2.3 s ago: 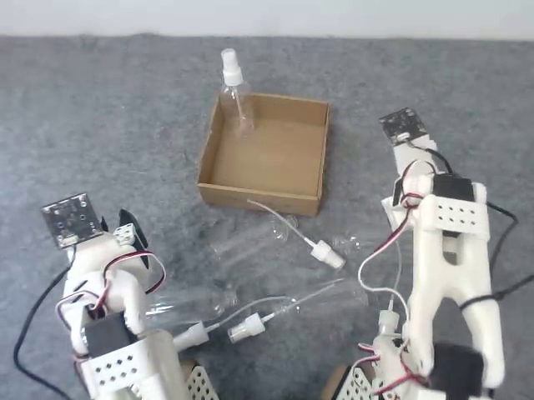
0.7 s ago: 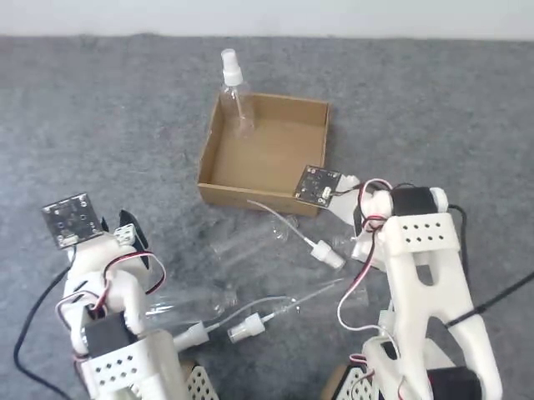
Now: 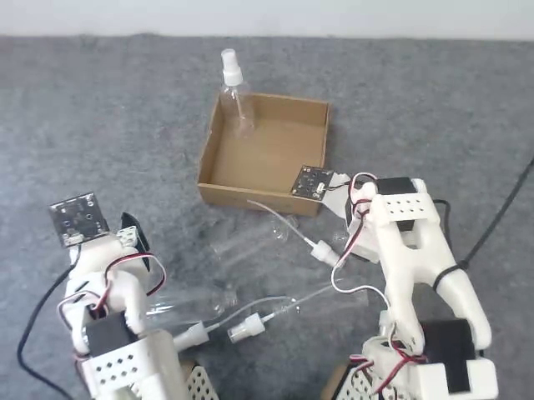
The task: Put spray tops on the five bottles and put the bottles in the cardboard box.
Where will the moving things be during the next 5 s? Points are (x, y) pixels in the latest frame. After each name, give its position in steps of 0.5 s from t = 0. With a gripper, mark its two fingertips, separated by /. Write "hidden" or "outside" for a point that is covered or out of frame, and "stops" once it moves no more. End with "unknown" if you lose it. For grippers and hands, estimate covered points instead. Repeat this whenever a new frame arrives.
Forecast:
right gripper: (368, 262)/(383, 226) (374, 259)/(395, 227) (373, 257)/(397, 228) (373, 259)/(395, 228) (371, 260)/(390, 228) (369, 261)/(386, 228) (368, 261)/(383, 228) (368, 262)/(381, 228) (368, 262)/(378, 229) (367, 262)/(377, 229) (362, 252)/(379, 222)

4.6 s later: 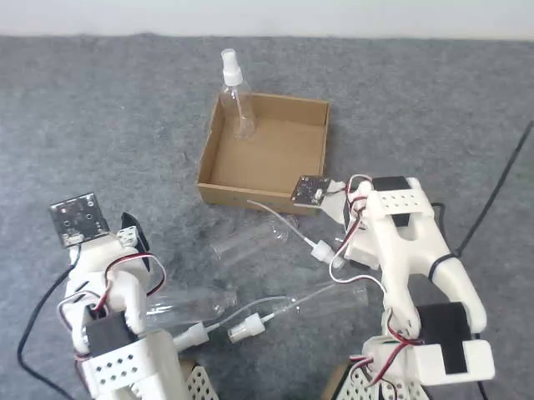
clear plastic bottle: (377, 245) (375, 237) (354, 236) (338, 237) (350, 236) (366, 226) (369, 227) (373, 231) (370, 225) (370, 223) (380, 218)
left gripper: (104, 220)/(124, 212) (104, 220)/(124, 212) (104, 220)/(124, 212) (104, 220)/(124, 212) (104, 220)/(124, 212) (104, 220)/(124, 212) (104, 220)/(124, 212) (104, 220)/(124, 212) (104, 220)/(124, 212) (89, 209)/(110, 201) (114, 203)/(139, 199)
right gripper: (367, 262)/(377, 229) (360, 250)/(380, 220) (330, 244)/(355, 217) (312, 244)/(341, 213) (321, 236)/(356, 213) (335, 227)/(374, 207) (338, 226)/(377, 207) (344, 225)/(383, 208) (341, 220)/(380, 203) (340, 217)/(380, 201) (352, 210)/(393, 198)

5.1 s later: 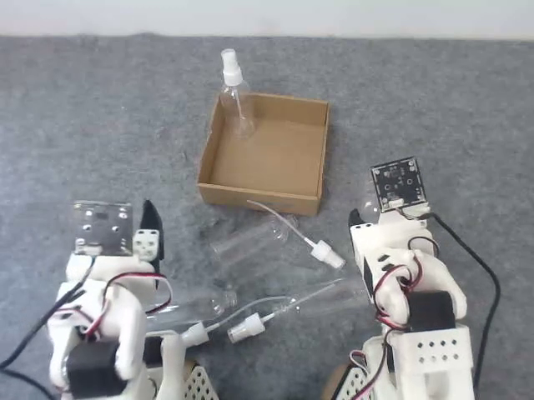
clear plastic bottle: (383, 217) (392, 215) (400, 212) (426, 209) (446, 212) (454, 214) (454, 214) stops
left gripper: (122, 202)/(147, 199) (176, 218)/(200, 226) (231, 233)/(253, 252) (264, 228)/(279, 251) (289, 227)/(296, 254) (305, 233)/(306, 262) (317, 241)/(313, 270) (322, 243)/(318, 270) (324, 241)/(320, 263) (325, 239)/(321, 263) (326, 237)/(322, 261)
right gripper: (355, 209)/(396, 197) (364, 205)/(406, 196) (374, 201)/(416, 196) (403, 195)/(445, 197) (427, 197)/(467, 203) (436, 198)/(476, 206) (437, 197)/(477, 205) stops

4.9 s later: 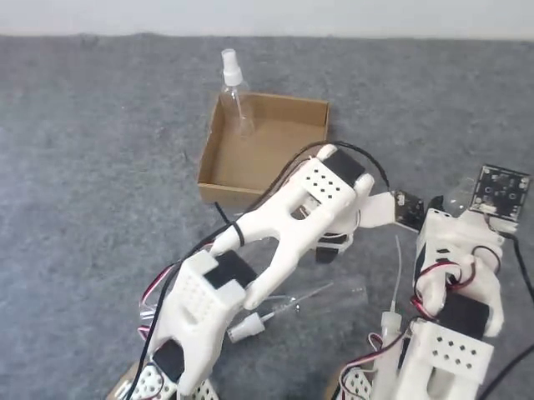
clear plastic bottle: (458, 212) (457, 212) (457, 212) (456, 212) (450, 210) (414, 199) (368, 188) (352, 197) (336, 206) (304, 224) (290, 235)
white spray top with tube: hidden hidden hidden hidden hidden hidden hidden hidden (200, 153) (179, 158) (164, 171)
left gripper: (326, 238)/(322, 262) (325, 233)/(323, 253) (324, 228)/(324, 243) (322, 215)/(325, 229) (312, 178)/(320, 191) (285, 150)/(300, 162) (252, 136)/(274, 147) (221, 127)/(249, 135) (190, 117)/(224, 123) (163, 122)/(199, 122) (136, 143)/(177, 136)
right gripper: (441, 196)/(481, 204) (440, 195)/(480, 204) (439, 195)/(479, 203) (439, 195)/(479, 203) (431, 194)/(472, 200) (392, 187)/(435, 186) (344, 181)/(387, 171) (327, 192)/(369, 178) (310, 202)/(351, 184) (276, 222)/(314, 194) (262, 235)/(294, 204)

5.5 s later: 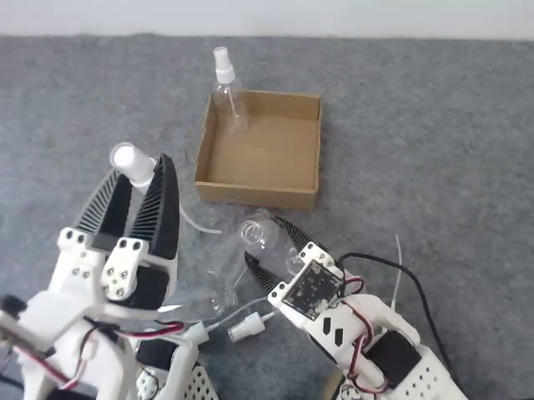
clear plastic bottle: (275, 247) (270, 252) (269, 254) (271, 252) (274, 248) (278, 243) (278, 240) (276, 236) (274, 233) (280, 229) (285, 226)
white spray top with tube: (155, 185) (177, 188) (193, 189) (207, 192) (226, 197) (245, 202) (254, 204) (255, 204) (256, 204) (262, 206) (266, 206)
left gripper: (119, 165)/(165, 154) (144, 163)/(187, 157) (163, 162)/(205, 160) (180, 165)/(220, 166) (203, 169)/(242, 174) (226, 174)/(263, 183) (236, 177)/(272, 186) (237, 178)/(271, 185) (238, 179)/(270, 185) (244, 181)/(281, 191) (248, 181)/(288, 195)
right gripper: (245, 252)/(275, 217) (241, 257)/(268, 221) (239, 260)/(266, 224) (242, 258)/(269, 222) (247, 255)/(275, 218) (252, 252)/(281, 215) (252, 249)/(282, 211) (251, 246)/(281, 207) (249, 242)/(279, 202) (254, 239)/(286, 199) (257, 236)/(290, 195)

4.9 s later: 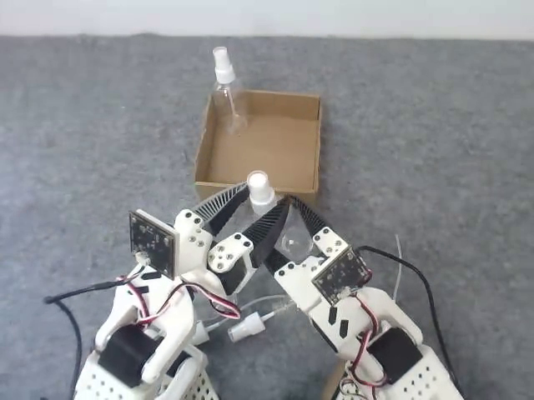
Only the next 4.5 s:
white spray top with tube: (266, 207) (266, 205) (268, 202) (269, 201) (275, 204) (275, 202) (266, 207) (267, 213) (277, 214) (279, 212)
left gripper: (249, 182)/(289, 196) (241, 177)/(282, 191) (233, 172)/(269, 181) (245, 180)/(266, 187) (260, 192)/(278, 201) (246, 188)/(282, 205) (219, 168)/(256, 178) (218, 162)/(252, 168) (230, 167)/(259, 174) (221, 163)/(250, 169)
right gripper: (258, 237)/(290, 196) (256, 234)/(287, 193) (255, 234)/(287, 194) (256, 232)/(289, 194) (259, 227)/(292, 192) (259, 218)/(294, 190) (252, 224)/(285, 195) (249, 230)/(284, 198) (254, 226)/(290, 194) (257, 221)/(292, 192)

